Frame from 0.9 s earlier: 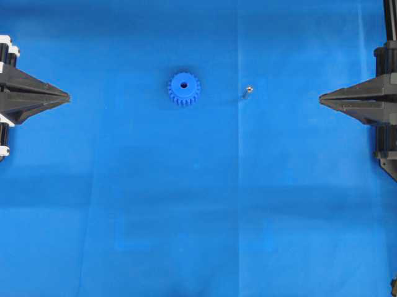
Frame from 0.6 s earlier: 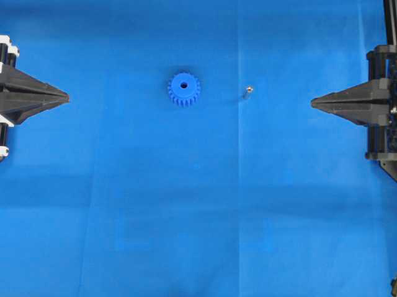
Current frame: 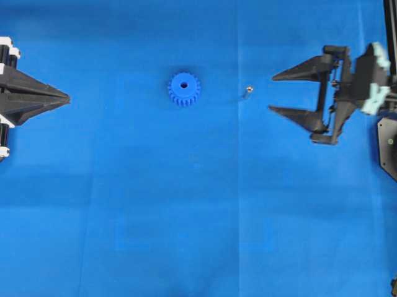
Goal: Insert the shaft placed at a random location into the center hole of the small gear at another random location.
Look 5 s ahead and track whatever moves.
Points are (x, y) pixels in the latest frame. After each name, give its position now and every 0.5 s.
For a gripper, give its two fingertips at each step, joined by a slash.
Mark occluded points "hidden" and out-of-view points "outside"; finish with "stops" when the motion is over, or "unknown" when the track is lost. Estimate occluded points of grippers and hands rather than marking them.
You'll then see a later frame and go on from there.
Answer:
small metal shaft: (247, 92) (247, 92) (247, 92) (247, 92) (244, 85) (226, 78) (198, 74) (183, 72) (183, 78) (183, 80) (185, 83)
robot's right gripper: (274, 107)/(279, 77) (247, 108)/(257, 78) (246, 104)/(254, 83) (248, 94)/(250, 91) (244, 85)/(245, 81) (241, 80)/(242, 77) (198, 72)/(199, 69) (180, 71)/(182, 68) (180, 79)/(182, 76) (180, 79)/(182, 76) (182, 82)/(184, 79)

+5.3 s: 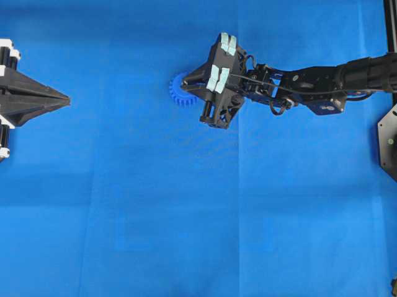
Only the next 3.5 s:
robot's right gripper: (184, 86)/(185, 83) (184, 87)/(185, 84) (180, 97)/(189, 72) (178, 100)/(191, 66) (176, 86)/(189, 48) (181, 78)/(194, 36) (188, 82)/(201, 41) (220, 92)/(231, 50)

